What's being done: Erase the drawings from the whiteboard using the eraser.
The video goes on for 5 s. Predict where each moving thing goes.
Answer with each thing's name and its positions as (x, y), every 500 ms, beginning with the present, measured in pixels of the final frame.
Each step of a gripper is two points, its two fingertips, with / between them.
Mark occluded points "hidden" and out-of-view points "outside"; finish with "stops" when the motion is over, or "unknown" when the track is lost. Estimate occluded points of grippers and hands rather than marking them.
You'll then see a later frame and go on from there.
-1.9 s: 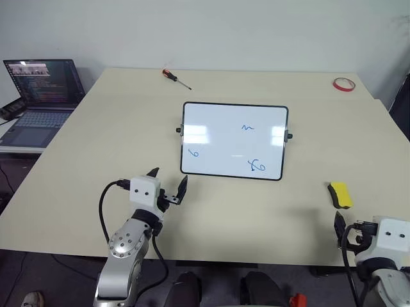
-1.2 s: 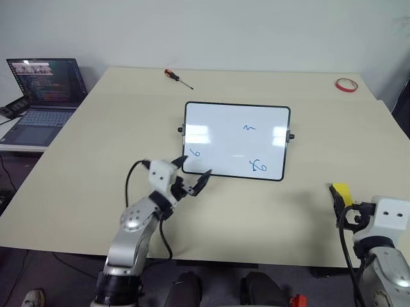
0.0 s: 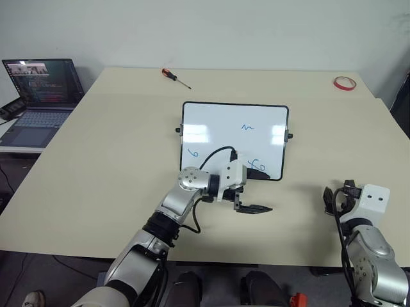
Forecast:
yellow and black eraser: (340, 195) (340, 193) (340, 193) (340, 193) (343, 193) (309, 163) (274, 132) (253, 119) (263, 129) (273, 140) (278, 150)
left gripper: (270, 177)/(273, 209) (270, 176)/(273, 208) (270, 175)/(272, 208) (269, 174)/(272, 206) (268, 173)/(271, 205) (249, 158)/(258, 185) (229, 144)/(245, 166) (218, 135)/(238, 156) (221, 134)/(240, 155) (224, 133)/(243, 154) (223, 142)/(241, 164)
right gripper: (327, 187)/(360, 187) (327, 184)/(359, 186) (324, 184)/(357, 186) (326, 185)/(356, 186) (335, 185)/(352, 185) (301, 158)/(317, 156) (267, 130)/(282, 126) (245, 120)/(260, 115) (256, 131)/(270, 125) (266, 141)/(280, 135) (270, 152)/(284, 144)

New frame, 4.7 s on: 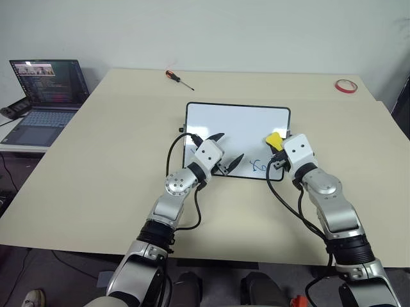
yellow and black eraser: (277, 144) (280, 157) (267, 157) (253, 160) (265, 170) (279, 175) (259, 174) (256, 176) (272, 174) (281, 171) (243, 152)
left gripper: (225, 133)/(244, 153) (221, 152)/(239, 174) (227, 166)/(243, 189) (230, 165)/(246, 188) (227, 166)/(243, 189) (228, 164)/(244, 188) (226, 168)/(242, 191) (224, 164)/(241, 187) (216, 168)/(234, 190) (199, 171)/(220, 190) (168, 171)/(193, 180)
right gripper: (270, 146)/(284, 139) (271, 158)/(285, 150) (258, 158)/(271, 149) (245, 162)/(256, 152) (259, 173)/(269, 164) (272, 179)/(283, 169) (252, 178)/(261, 167) (250, 180)/(258, 169) (264, 178)/(275, 167) (271, 172)/(284, 163) (235, 154)/(245, 143)

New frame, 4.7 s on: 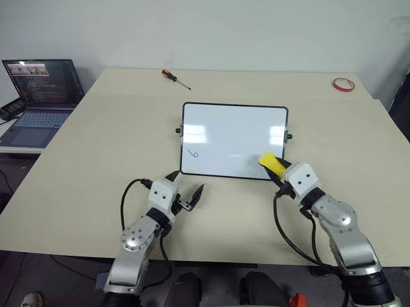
yellow and black eraser: (273, 165) (230, 150) (204, 147) (198, 147) (199, 148) (203, 149) (203, 160) (200, 158) (244, 161) (314, 172) (349, 189)
left gripper: (179, 170)/(204, 184) (167, 169)/(192, 178) (168, 166)/(193, 175) (174, 166)/(199, 176) (177, 163)/(200, 175) (178, 162)/(201, 174) (179, 161)/(202, 174) (181, 161)/(203, 174) (197, 154)/(217, 172) (245, 155)/(254, 182) (283, 170)/(284, 200)
right gripper: (263, 166)/(275, 157) (222, 154)/(232, 143) (199, 152)/(208, 141) (193, 152)/(202, 141) (195, 154)/(203, 143) (199, 155)/(207, 142) (198, 165)/(203, 153) (196, 163)/(201, 151) (237, 166)/(246, 153) (306, 173)/(321, 166) (341, 187)/(358, 185)

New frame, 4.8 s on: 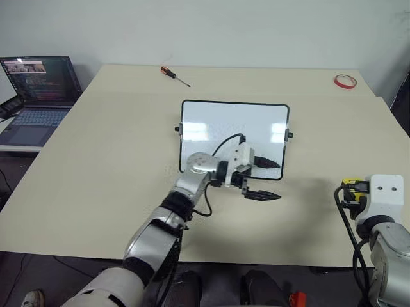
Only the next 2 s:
yellow and black eraser: (353, 191) (342, 187) (338, 190) stops
left gripper: (281, 167)/(281, 197) (286, 175)/(287, 204) (285, 171)/(286, 201) (255, 152)/(264, 179) (190, 159)/(211, 173)
right gripper: (345, 189)/(363, 187) (334, 185)/(351, 183) (325, 183)/(354, 180) (330, 178)/(367, 177) (342, 192)/(382, 194)

